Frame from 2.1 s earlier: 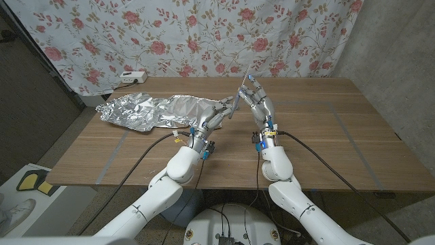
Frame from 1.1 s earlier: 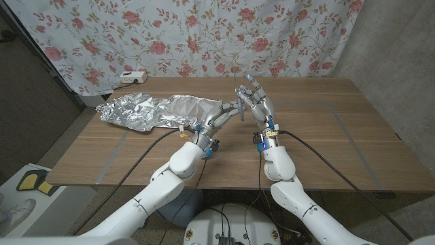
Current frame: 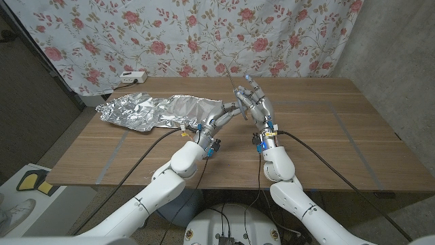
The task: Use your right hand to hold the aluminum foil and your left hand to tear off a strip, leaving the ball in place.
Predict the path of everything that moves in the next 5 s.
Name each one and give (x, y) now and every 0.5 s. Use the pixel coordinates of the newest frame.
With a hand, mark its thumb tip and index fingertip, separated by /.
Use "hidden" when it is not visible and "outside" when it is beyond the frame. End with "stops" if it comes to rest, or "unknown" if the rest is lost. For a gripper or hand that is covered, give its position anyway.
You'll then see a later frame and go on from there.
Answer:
gray-handled knife: (237, 95) (239, 95) (240, 94) (241, 93) (239, 94) (238, 94) (239, 93) (237, 92) (233, 91) (228, 92) (224, 90)
left robot hand: (242, 110)/(241, 103) (242, 110)/(241, 103) (243, 110)/(241, 103) (243, 110)/(241, 103) (242, 110)/(240, 102) (242, 110)/(239, 102) (242, 109)/(241, 101) (242, 107)/(241, 100) (240, 106)/(238, 100) (238, 106)/(234, 101) (233, 104)/(230, 99)
right robot hand: (237, 93)/(239, 87) (239, 93)/(240, 87) (241, 93)/(242, 87) (241, 93)/(242, 87) (239, 93)/(240, 88) (238, 93)/(240, 87) (240, 92)/(241, 87) (241, 94)/(243, 88) (241, 96)/(243, 90) (242, 95)/(244, 89) (246, 93)/(248, 88)

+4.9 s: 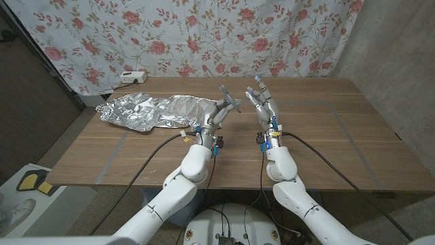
gray-handled knife: (225, 91) (218, 86) (212, 82) (204, 79) (204, 78) (195, 79) (187, 81) (180, 83) (173, 85) (167, 79) (162, 71)
left robot hand: (234, 105)/(231, 99) (228, 101)/(224, 96) (221, 98)/(218, 93) (212, 98)/(208, 92) (205, 99)/(203, 94) (196, 100)/(193, 96) (188, 103)/(186, 98) (181, 105)/(179, 100) (174, 107)/(172, 102) (171, 102)/(169, 97) (168, 96)/(167, 90)
right robot hand: (246, 93)/(248, 88) (248, 92)/(250, 87) (250, 91)/(252, 87) (250, 92)/(253, 87) (250, 92)/(253, 88) (250, 92)/(252, 88) (251, 92)/(253, 88) (251, 92)/(254, 88) (252, 91)/(255, 87) (252, 89)/(255, 85) (251, 86)/(255, 83)

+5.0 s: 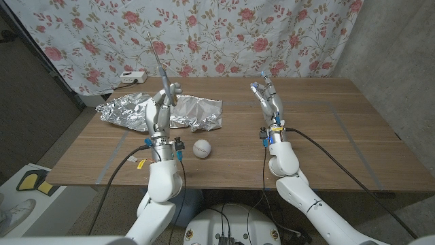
gray-handled knife: (162, 71) (162, 72) (163, 73) (164, 74) (167, 75) (169, 76) (168, 80) (164, 84) (153, 91) (147, 96) (141, 99)
left robot hand: (168, 96)/(167, 90) (168, 96)/(167, 90) (169, 97)/(167, 90) (169, 98)/(167, 91) (171, 99)/(169, 92) (173, 100)/(171, 93) (171, 103)/(170, 97) (169, 106)/(167, 99) (164, 106)/(163, 99) (158, 108)/(159, 101) (151, 112)/(153, 104)

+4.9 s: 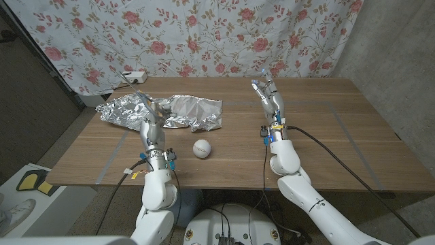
gray-handled knife: (141, 98) (137, 102) (132, 107) (122, 116) (126, 121) (129, 123) (131, 125) (132, 124) (134, 124) (137, 123) (139, 122)
left robot hand: (152, 112)/(154, 103) (147, 116)/(149, 107) (142, 121)/(144, 112) (135, 128)/(137, 118) (137, 132)/(140, 122) (140, 134)/(143, 124) (142, 135)/(144, 125) (142, 135)/(145, 125) (144, 134)/(147, 124) (146, 133)/(149, 122) (148, 132)/(150, 122)
right robot hand: (253, 84)/(255, 81) (251, 86)/(253, 82) (249, 86)/(250, 83) (245, 86)/(246, 84) (241, 87)/(244, 85) (235, 90)/(237, 87) (220, 97)/(222, 91) (207, 108)/(211, 97) (204, 112)/(207, 98) (202, 115)/(204, 99) (201, 118)/(202, 101)

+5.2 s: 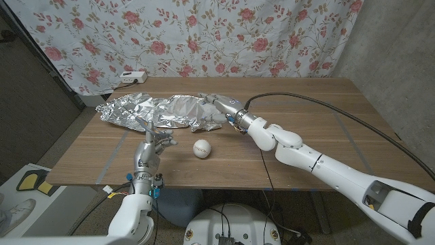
gray-handled knife: (140, 122) (141, 122) (142, 122) (143, 122) (143, 123) (144, 124) (145, 123) (146, 122) (150, 121) (153, 120) (161, 121)
aluminum foil sheet: (159, 112) (159, 112) (159, 112) (159, 112) (159, 113) (161, 112) (164, 111) (167, 110) stops
left robot hand: (149, 132)/(151, 122) (150, 132)/(152, 122) (151, 132)/(153, 122) (152, 132)/(154, 123) (152, 133)/(154, 124) (152, 134)/(154, 124) (153, 133)/(155, 124) (154, 133)/(156, 123) (157, 131)/(159, 122) (160, 131)/(162, 122) (166, 131)/(169, 121)
right robot hand: (201, 119)/(201, 101) (205, 121)/(203, 105) (201, 125)/(199, 108) (198, 127)/(196, 111) (197, 128)/(196, 117) (199, 126)/(198, 119) (203, 120)/(201, 112) (207, 114)/(204, 106) (212, 111)/(207, 103) (211, 111)/(207, 102) (206, 109)/(202, 100)

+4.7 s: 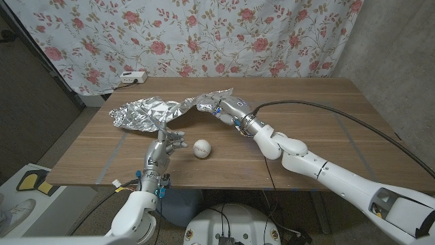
gray-handled knife: (154, 120) (165, 122) (177, 121) (187, 124) (192, 126) stops
aluminum foil sheet: (169, 110) (166, 109) (162, 108) (160, 108) (158, 108) (157, 109) (158, 109) (158, 109) (157, 110) stops
left robot hand: (161, 131)/(164, 122) (169, 130)/(172, 121) (180, 131)/(184, 122) (189, 133)/(193, 124) (193, 134)/(197, 126) (195, 135)/(200, 127) stops
right robot hand: (209, 110)/(205, 102) (204, 107)/(200, 99) (200, 106)/(195, 96) (197, 104)/(191, 95) (194, 105)/(187, 95) (192, 107)/(185, 96) (194, 108)/(187, 97) (195, 110)/(189, 99) (195, 112)/(188, 101) stops

